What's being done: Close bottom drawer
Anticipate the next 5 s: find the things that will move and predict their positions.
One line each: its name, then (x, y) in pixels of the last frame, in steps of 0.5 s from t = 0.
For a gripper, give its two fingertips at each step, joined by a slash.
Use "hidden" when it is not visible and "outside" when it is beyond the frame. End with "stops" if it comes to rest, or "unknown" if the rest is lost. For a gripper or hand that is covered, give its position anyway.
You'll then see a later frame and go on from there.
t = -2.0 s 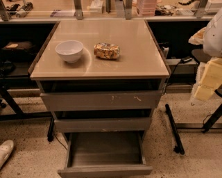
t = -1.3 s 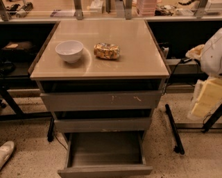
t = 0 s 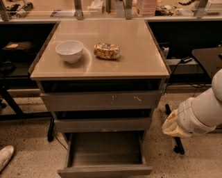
white gripper with yellow fingers: (162, 128)/(163, 132) (161, 132)/(161, 136) (155, 144)/(155, 148) (148, 162)/(149, 166) (144, 176)/(145, 177) (143, 176)/(144, 177) (142, 177)/(143, 177) (144, 172)/(144, 174) (147, 169)/(147, 172) (146, 167)/(146, 169) (143, 167)/(144, 170)

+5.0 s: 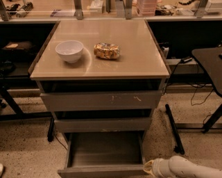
gray wooden drawer: (105, 154) (105, 154) (105, 154) (105, 154) (105, 154) (105, 154) (105, 154) (105, 145) (105, 135) (105, 134) (105, 133)
white gripper with yellow fingers: (143, 167)/(144, 170) (138, 170)/(138, 173) (134, 173)/(135, 176) (132, 175)/(132, 177) (131, 174)/(132, 177) (131, 174)/(131, 177) (130, 171)/(131, 177) (130, 161)/(131, 176) (129, 153)/(129, 170) (129, 149)/(129, 167) (129, 145)/(129, 165)

